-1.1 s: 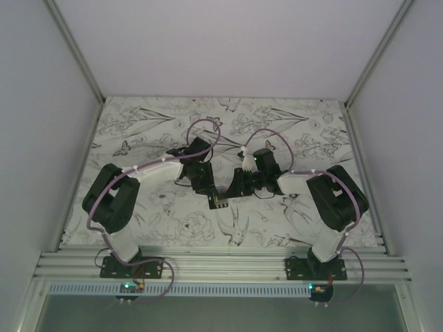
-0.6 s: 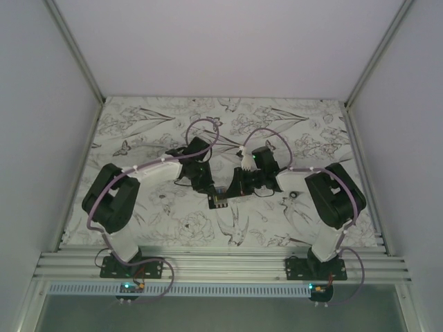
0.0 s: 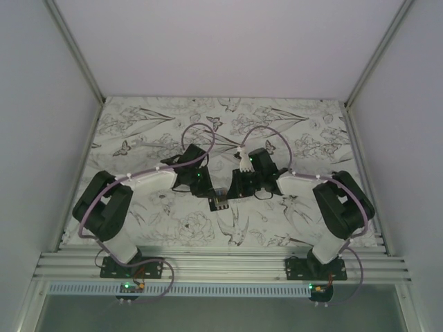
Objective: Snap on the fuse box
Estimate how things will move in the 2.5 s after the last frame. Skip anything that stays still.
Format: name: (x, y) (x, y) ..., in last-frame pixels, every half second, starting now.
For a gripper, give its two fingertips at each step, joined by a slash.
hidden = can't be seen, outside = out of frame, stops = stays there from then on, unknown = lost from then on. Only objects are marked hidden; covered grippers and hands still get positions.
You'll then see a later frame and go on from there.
robot's left gripper: (213, 197)/(216, 196) (171, 178)/(193, 170) (126, 185)/(149, 175) (126, 182)/(149, 177) (129, 178)/(152, 174) (134, 172)/(157, 171)
robot's right gripper: (227, 197)/(229, 197) (264, 162)/(285, 162) (297, 159)/(320, 164) (298, 166)/(321, 170) (295, 161)/(318, 162) (295, 161)/(318, 162)

